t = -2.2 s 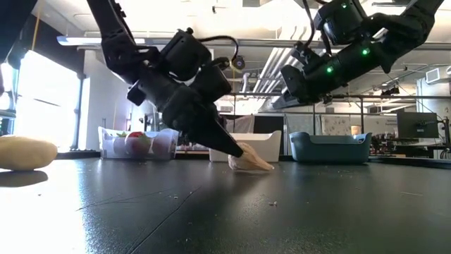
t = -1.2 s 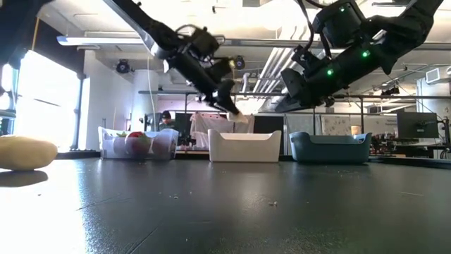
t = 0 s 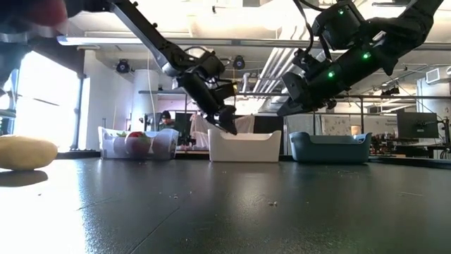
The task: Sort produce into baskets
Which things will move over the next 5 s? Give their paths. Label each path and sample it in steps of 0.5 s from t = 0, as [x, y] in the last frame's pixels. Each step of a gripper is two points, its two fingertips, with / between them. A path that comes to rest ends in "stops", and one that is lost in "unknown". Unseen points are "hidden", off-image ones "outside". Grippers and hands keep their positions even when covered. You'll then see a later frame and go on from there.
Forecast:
yellow potato: [25, 153] [25, 153] [25, 153] [25, 153] [25, 153] [25, 153] [25, 153] [46, 150] [80, 146] [202, 75] [211, 66]
left gripper: [234, 134]/[237, 132] [204, 113]/[207, 111] [173, 92]/[178, 90] [143, 71]/[148, 68] outside outside [4, 153]/[0, 148] [29, 155]/[30, 148] [70, 158]/[79, 147] [207, 83]/[203, 76] [217, 70]/[213, 65]
right gripper: [277, 113]/[279, 116] [271, 104]/[273, 108] [264, 96]/[266, 100] [258, 87]/[260, 92] [257, 90]/[260, 96] [257, 93]/[259, 99] [256, 94]/[260, 100] [256, 93]/[260, 100] [255, 90]/[259, 97] [249, 64]/[253, 76] [235, 53]/[240, 66]

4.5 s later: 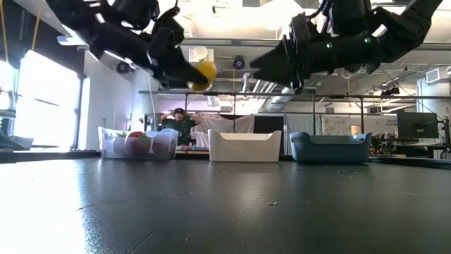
yellow potato: [202, 75] [211, 66] [220, 56] [233, 53] [266, 75] [298, 98] [317, 118] [318, 133] [319, 145] hidden hidden
left gripper: [207, 83]/[203, 76] [217, 70]/[213, 65] [226, 57]/[222, 54] [234, 49]/[230, 47] [233, 60]/[232, 55] [232, 71]/[233, 62] [232, 77]/[234, 67] [233, 77]/[234, 66] [233, 77]/[235, 66] [233, 78]/[234, 68] [235, 83]/[236, 75]
right gripper: [249, 64]/[253, 76] [235, 53]/[240, 66] [221, 42]/[226, 57] [217, 39]/[223, 53] [253, 67]/[261, 76] [289, 96]/[299, 99] [310, 118]/[322, 118] [309, 130]/[322, 129] [309, 139]/[322, 139] [313, 135]/[322, 137] [319, 114]/[325, 117]

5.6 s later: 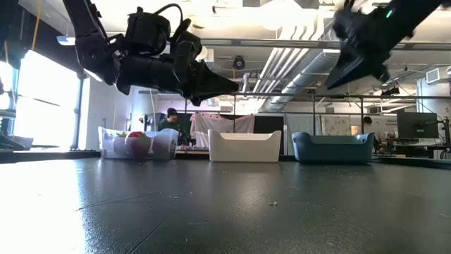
red apple: hidden hidden hidden hidden hidden hidden [384, 123] [301, 111] [238, 82] [226, 46] [224, 24]
left gripper: [238, 89]/[239, 86] [239, 89]/[240, 86] [240, 76]/[240, 73] [240, 76]/[240, 73] [240, 76]/[240, 74] [240, 79]/[240, 76] [226, 75]/[226, 72] [195, 66]/[195, 64] [185, 52]/[185, 49] [192, 32]/[192, 29] [212, 27]/[209, 24]
right gripper: [325, 84]/[328, 89] [429, 45]/[434, 42] outside outside outside outside [392, 120]/[381, 115] [304, 109]/[304, 110] [237, 76]/[245, 88] [222, 36]/[230, 58] [218, 12]/[226, 38]

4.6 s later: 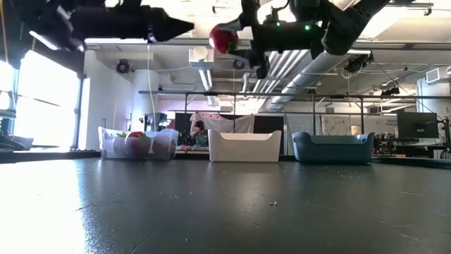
red apple: [223, 39] [224, 20] [224, 20] [224, 20] [224, 21] [225, 21] [224, 19] [223, 18] [225, 23] [227, 25] [227, 28]
left gripper: [194, 28]/[194, 25] [216, 27]/[213, 24] [218, 27]/[213, 23] [213, 35]/[208, 32] [218, 32]/[211, 30] [231, 21]/[221, 20] [230, 17]/[222, 16] [229, 13]/[223, 11] [231, 17]/[227, 16] [232, 19]/[228, 18] [232, 22]/[228, 21]
right gripper: [218, 28]/[227, 52] [218, 8]/[226, 35] [218, 9]/[226, 35] [217, 10]/[226, 35] [218, 10]/[226, 36] [218, 11]/[226, 36] [217, 8]/[225, 34] [216, 6]/[224, 32] [215, 9]/[221, 37] [214, 12]/[220, 40] [214, 15]/[221, 42]

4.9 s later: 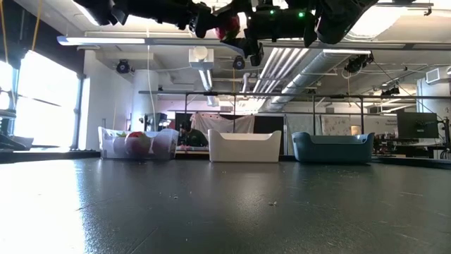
red apple: [228, 27] [226, 31] [223, 41] [205, 61] [173, 85] [157, 105] [159, 121] [157, 130] [154, 140] [153, 145] [153, 145]
red apple: [138, 144] [138, 144] [138, 144] [138, 144] [138, 144] [138, 144] [138, 144] [134, 144] [131, 144] stops
left gripper: [232, 20]/[228, 20] [234, 28]/[228, 28] [216, 43]/[209, 42] [175, 50]/[170, 50] [152, 34]/[149, 38] [139, 24]/[137, 27] [139, 25]/[137, 29] [139, 26]/[137, 29] [139, 26]/[137, 29] [142, 29]/[141, 32] [150, 36]/[148, 40]
right gripper: [214, 13]/[221, 41] [214, 20]/[222, 45] [211, 34]/[221, 53] [193, 60]/[203, 70] [164, 88]/[174, 92] [148, 111]/[160, 112] [150, 127]/[166, 127] [151, 124]/[167, 125] [152, 120]/[167, 123] [170, 111]/[184, 114] [214, 92]/[224, 95]

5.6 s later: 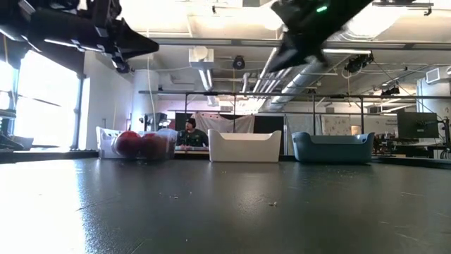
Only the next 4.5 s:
garlic bulb: hidden hidden hidden hidden hidden [354, 140] [256, 114] [249, 128] hidden hidden
left gripper: [159, 45]/[158, 49] [173, 47]/[173, 51] [176, 49]/[175, 54] [176, 49]/[175, 54] [176, 47]/[175, 52] [175, 52]/[175, 56] [175, 54]/[175, 59] [175, 56]/[174, 60] stops
right gripper: [266, 69]/[271, 72] [415, 71]/[421, 71] outside outside outside [369, 134]/[373, 130] [261, 117]/[262, 113] [254, 130]/[256, 127] [249, 138]/[252, 135] [247, 133]/[250, 131]

